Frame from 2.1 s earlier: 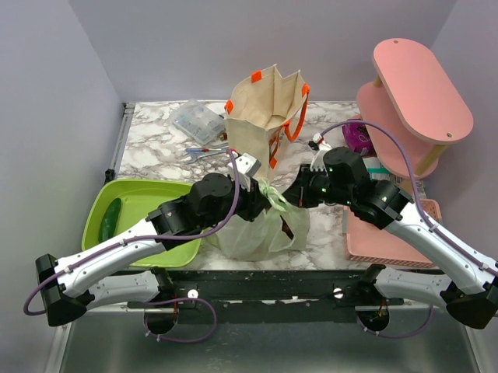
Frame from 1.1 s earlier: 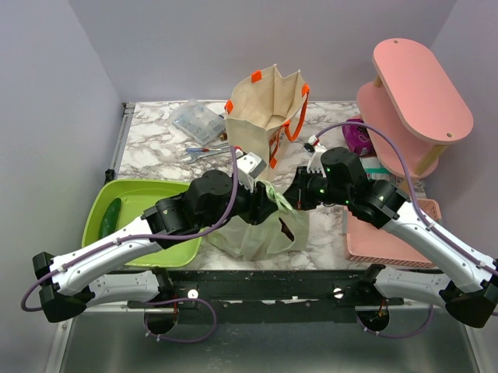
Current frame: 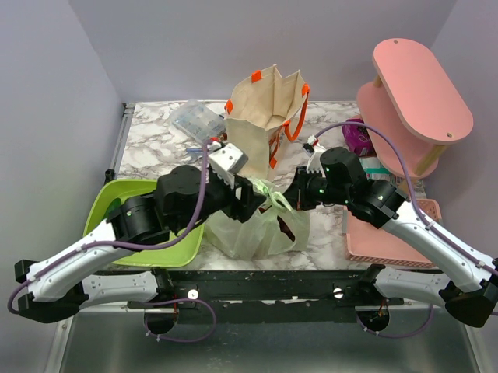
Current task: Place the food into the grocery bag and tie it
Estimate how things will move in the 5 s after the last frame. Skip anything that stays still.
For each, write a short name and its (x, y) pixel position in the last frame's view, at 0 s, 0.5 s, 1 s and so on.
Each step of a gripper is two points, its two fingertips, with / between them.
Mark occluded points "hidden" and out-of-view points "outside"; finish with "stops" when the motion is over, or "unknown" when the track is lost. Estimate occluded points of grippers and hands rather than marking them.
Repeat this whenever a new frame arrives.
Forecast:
light green plastic bag: (261, 224) (262, 224) (262, 223) (263, 223) (263, 223) (263, 223) (263, 223) (264, 223) (262, 224) (261, 225) (256, 235)
robot's left gripper: (249, 182)/(266, 196) (260, 202)/(271, 218) (258, 203)/(266, 220) (261, 197)/(269, 213) (265, 199)/(272, 212) (266, 197)/(270, 206) (268, 195)/(272, 204) (275, 193)/(277, 197) (276, 196)/(277, 196) (266, 225)/(266, 225) (255, 244)/(255, 244)
robot's right gripper: (278, 201)/(278, 201) (278, 201)/(278, 201) (277, 202)/(278, 202) (276, 203)/(276, 203) (276, 203)/(276, 203) (276, 203)/(276, 203) (276, 203)/(276, 203) (276, 204)/(276, 204) (277, 203)/(277, 203) (288, 190)/(288, 190) (297, 188)/(297, 189)

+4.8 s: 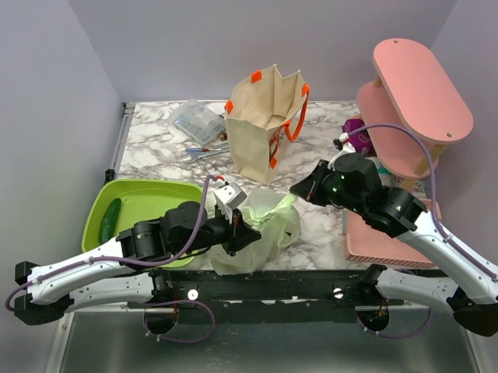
light green plastic bag: (256, 232) (257, 239) (256, 242) (255, 242) (255, 242) (260, 242) (269, 229) (283, 212) (286, 209) (287, 209) (289, 206)
robot's left gripper: (261, 236)/(261, 236) (247, 261)/(247, 261) (249, 263)/(250, 263) (254, 261)/(254, 261) (257, 260)/(257, 260) (270, 240)/(270, 240) (273, 211)/(274, 211) (276, 181)/(276, 181) (265, 214)/(265, 214) (251, 232)/(251, 232) (250, 242)/(250, 242)
robot's right gripper: (295, 186)/(295, 186) (308, 174)/(308, 174) (281, 179)/(297, 183) (282, 218)/(294, 218) (282, 231)/(282, 231) (286, 191)/(286, 191) (289, 165)/(289, 165) (310, 131)/(310, 131) (309, 168)/(309, 168) (321, 168)/(321, 168) (339, 160)/(340, 160)

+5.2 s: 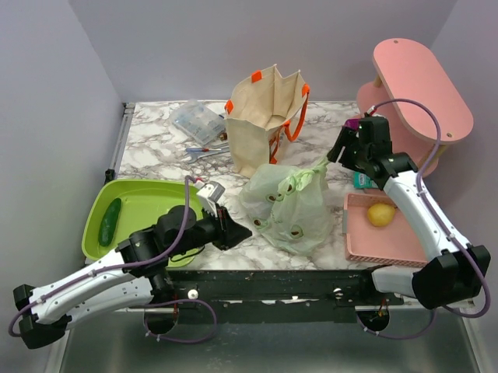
robot's left gripper: (249, 230)/(251, 231) (210, 200)/(234, 207) (166, 187)/(197, 186) (173, 205)/(203, 207) (158, 213)/(186, 211) (156, 214)/(184, 211) (155, 214)/(183, 211) stops
robot's right gripper: (331, 154)/(350, 162) (337, 137)/(358, 145) (338, 138)/(360, 147) (345, 143)/(368, 157) (343, 144)/(364, 159) (348, 142)/(365, 159) (351, 140)/(365, 156) (350, 141)/(360, 152) (355, 144)/(355, 144) (354, 143)/(354, 143) (334, 144)/(351, 155)

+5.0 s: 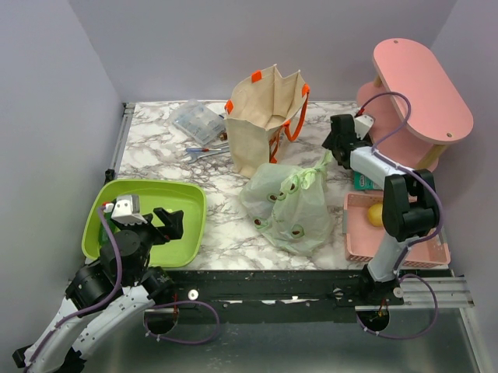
purple snack bag: hidden hidden hidden hidden hidden (338, 151) (339, 141) (337, 124) (330, 98) (314, 88) (291, 90)
robot's right gripper: (334, 144)/(351, 155) (335, 150)/(355, 162) (339, 141)/(359, 153) (345, 146)/(356, 152) (350, 150)/(350, 150) (345, 153)/(345, 153) (344, 144)/(345, 144) (342, 128)/(342, 128) (332, 99)/(332, 99) (315, 74)/(315, 74) (288, 73)/(288, 73)

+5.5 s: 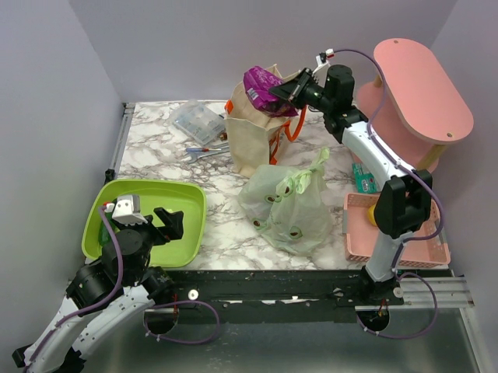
purple snack bag: (268, 92) hidden (273, 131) stops
robot's right gripper: (271, 90)/(271, 90) (266, 90)/(272, 95) (267, 93)/(274, 100) (286, 95)/(297, 100) (302, 114)/(320, 119) (321, 139)/(349, 148) (337, 155)/(365, 164) (342, 164)/(369, 172) (341, 169)/(366, 174) (344, 169)/(367, 172) (348, 170)/(367, 170)

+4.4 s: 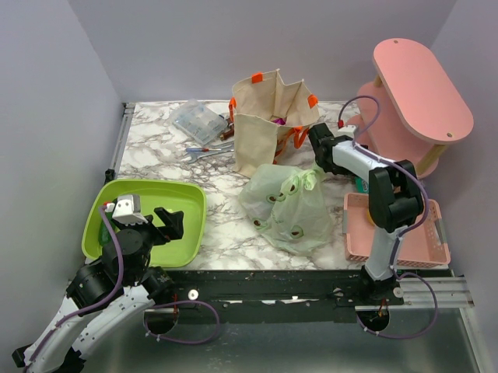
teal snack packet: (374, 176) (374, 176) (373, 176) (372, 176) (360, 168) (341, 175) (338, 176) stops
robot's right gripper: (343, 170)/(366, 173) (346, 169)/(367, 169) (356, 178)/(369, 178) (362, 177)/(364, 177) (346, 166)/(346, 166) (309, 167)/(332, 166) (322, 158)/(349, 162) (323, 154)/(348, 159) (323, 166)/(344, 170) (328, 169)/(337, 170) (328, 169)/(335, 170)

